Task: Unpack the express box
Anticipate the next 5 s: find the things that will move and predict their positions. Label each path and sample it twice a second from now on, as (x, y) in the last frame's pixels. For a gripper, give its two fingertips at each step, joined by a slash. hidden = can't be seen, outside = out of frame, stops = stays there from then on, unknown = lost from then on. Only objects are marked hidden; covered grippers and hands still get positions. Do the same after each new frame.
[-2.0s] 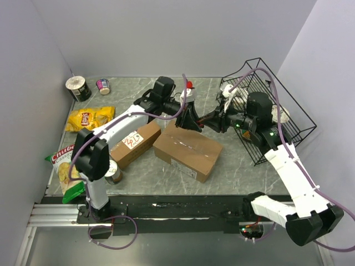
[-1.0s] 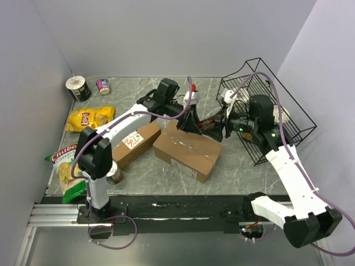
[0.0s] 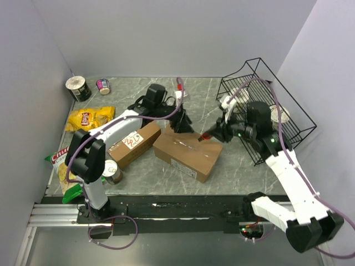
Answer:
large taped cardboard box: (188, 151) (188, 151) (188, 151) (188, 151) (188, 151) (188, 151) (189, 151) (188, 150) (179, 142) (169, 134) (176, 134)
narrow cardboard box with red-numbered label: (132, 144) (132, 144) (132, 144) (132, 144) (132, 144) (132, 144) (132, 144) (132, 144) (127, 141) (121, 137) (120, 135)
red utility knife: (209, 135) (212, 146) (212, 147) (214, 149) (214, 149) (218, 153) (226, 161) (229, 159) (218, 132) (212, 107) (220, 111)
robot's left gripper: (191, 123)/(194, 131) (180, 128)/(185, 135) (181, 127)/(185, 134) (181, 127)/(185, 134) (182, 126)/(186, 133) (182, 126)/(186, 131) (182, 126)/(185, 130) (180, 121)/(186, 130) (153, 122)/(162, 129) (160, 113)/(167, 122) (166, 122)/(165, 138)
robot's right gripper: (208, 131)/(210, 128) (210, 144)/(212, 140) (210, 146)/(212, 142) (213, 148)/(215, 145) (212, 146)/(214, 142) (216, 148)/(218, 145) (221, 152)/(223, 149) (229, 161)/(231, 158) (215, 134)/(217, 132) (216, 99)/(220, 98) (219, 110)/(222, 110)

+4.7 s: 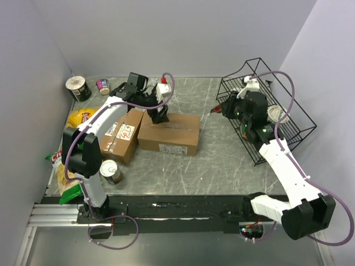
large taped cardboard box: (169, 134) (183, 135) (188, 136) (190, 136) (189, 136) (189, 136) (186, 137) (177, 140) (174, 141) stops
red utility knife: (221, 108) (220, 114) (225, 119) (232, 122) (224, 121) (224, 116) (227, 117) (219, 120) (215, 119) stops
robot's left gripper: (165, 106)/(169, 120) (176, 130)/(174, 148) (189, 103)/(192, 121) (192, 112)/(196, 116) (176, 119)/(183, 125) (171, 113)/(177, 122) (190, 119)/(194, 125) (176, 124)/(179, 128) stops
robot's right gripper: (221, 104)/(225, 104) (220, 110)/(223, 111) (230, 112)/(234, 113) (235, 119)/(238, 119) (227, 116)/(230, 116) (225, 110)/(228, 110) (231, 112)/(234, 112) (223, 117)/(225, 118) (219, 114)/(222, 115) (218, 116)/(220, 117) (217, 117)/(219, 117)

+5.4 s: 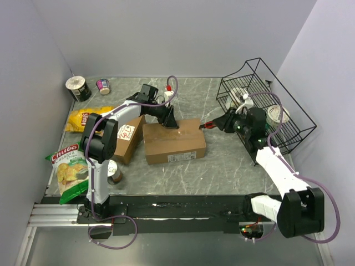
red utility knife: (211, 124) (213, 124) (213, 123) (213, 122) (212, 121) (213, 124) (214, 126) (214, 129) (215, 132) (216, 135) (217, 135)
robot's right gripper: (214, 120)/(216, 120) (214, 123)/(217, 123) (216, 119)/(219, 119) (216, 116)/(219, 116) (215, 117)/(217, 117) (214, 119)/(217, 119) (215, 122)/(218, 123) (216, 125)/(219, 125) (219, 128)/(222, 128) (219, 132)/(222, 132) (220, 139)/(223, 138)

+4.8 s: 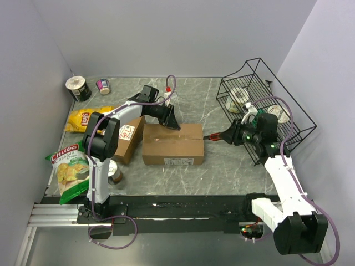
large taped cardboard box: (173, 144) (173, 144) (169, 142) (166, 141) stops
red utility knife: (216, 136) (218, 133) (214, 130) (212, 129) (210, 130) (209, 132) (210, 132) (209, 132) (209, 131) (209, 132) (212, 135)
robot's left gripper: (177, 127)/(179, 128) (177, 127)/(179, 128) (168, 124)/(171, 126) stops
robot's right gripper: (220, 136)/(222, 136) (224, 140)/(226, 140) (220, 128)/(222, 129) (217, 130)/(219, 131) (216, 130)/(218, 131) (216, 130)/(217, 131) (216, 132)/(217, 133) (217, 132)/(218, 133) (216, 131)/(217, 132) (216, 133)/(217, 133) (217, 137)/(218, 138)

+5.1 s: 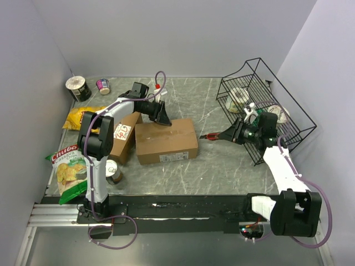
large taped cardboard box: (166, 141) (166, 141) (166, 141) (167, 141) (167, 141) (167, 141) (168, 140) (170, 140) (172, 140) (176, 138) (180, 136)
red utility knife: (213, 136) (212, 127) (209, 127) (209, 129) (210, 131) (210, 132) (211, 135) (210, 148) (209, 161) (198, 135) (187, 104)
robot's left gripper: (169, 124)/(171, 125) (169, 124)/(171, 125) (169, 124)/(172, 125) (169, 124)/(172, 125) (169, 124)/(172, 125) (170, 124)/(173, 125) (171, 124)/(174, 124) (178, 121)/(181, 123) (162, 112)/(164, 113) (156, 135)/(157, 136) (163, 146)/(164, 149)
robot's right gripper: (219, 135)/(221, 136) (218, 125)/(219, 126) (216, 127)/(217, 128) (215, 128)/(217, 129) (215, 130)/(217, 131) (216, 132)/(218, 133) (217, 136)/(219, 136) (225, 133)/(227, 133) (214, 161)/(215, 158) (205, 127)/(207, 124) (182, 103)/(184, 101)

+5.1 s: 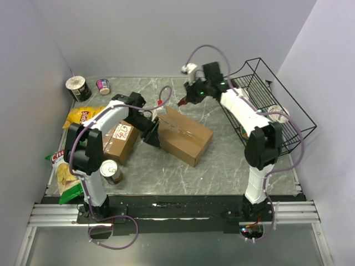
large taped cardboard box: (181, 136) (180, 136) (180, 139) (169, 139) (161, 139) (162, 137) stops
red utility knife: (185, 100) (207, 125) (218, 141) (217, 133) (217, 127) (214, 123) (212, 119) (211, 122) (210, 128) (207, 125) (206, 123)
robot's left gripper: (161, 144)/(162, 147) (159, 114)/(164, 118) (157, 123)/(162, 127) (147, 116)/(155, 122) (166, 131)/(164, 148) (175, 131)/(175, 150) (183, 114)/(186, 132) (171, 116)/(175, 122) (166, 119)/(169, 120) stops
robot's right gripper: (186, 100)/(189, 97) (223, 121)/(227, 119) (219, 140)/(222, 138) (206, 129)/(209, 128) (221, 124)/(223, 125) (223, 127)/(226, 128) (217, 120)/(219, 120) (219, 120)/(221, 121) (216, 127)/(218, 128) (213, 123)/(214, 124) (211, 122)/(213, 124)

